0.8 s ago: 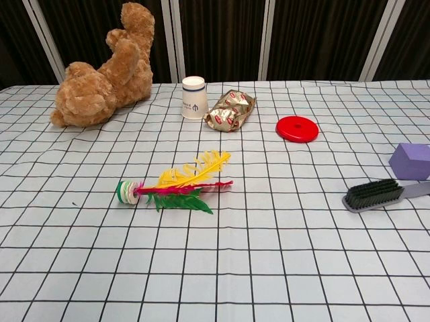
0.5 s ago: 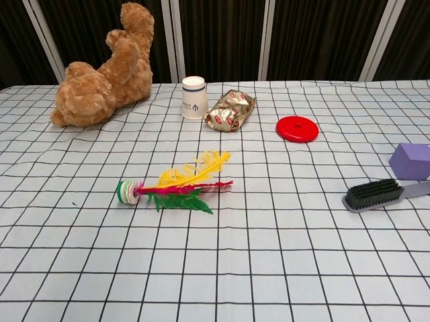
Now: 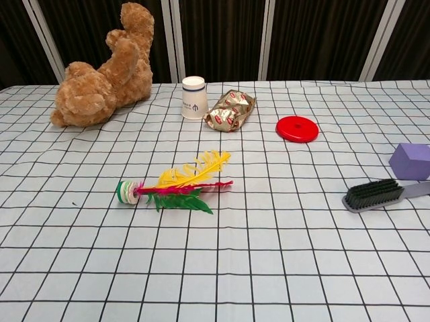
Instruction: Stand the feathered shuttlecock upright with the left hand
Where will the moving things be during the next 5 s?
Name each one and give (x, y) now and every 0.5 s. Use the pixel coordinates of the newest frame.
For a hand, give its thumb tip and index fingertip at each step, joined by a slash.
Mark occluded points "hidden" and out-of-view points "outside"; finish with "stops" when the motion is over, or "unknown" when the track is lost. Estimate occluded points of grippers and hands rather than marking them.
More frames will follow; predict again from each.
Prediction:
colorful feathered shuttlecock: (174, 187) (174, 187) (174, 187) (174, 187) (174, 187) (175, 187) (177, 174) (154, 155) (150, 150) (147, 154) (146, 153)
robot hand with orange thumb: outside (82, 148)/(100, 107) (138, 175)/(148, 147) (184, 196)/(186, 180) (185, 191)/(185, 183) (187, 190)/(186, 185) (175, 161)/(174, 156) (144, 141)/(142, 136) (136, 142)/(134, 138) (133, 146)/(131, 142) (132, 149)/(129, 145)

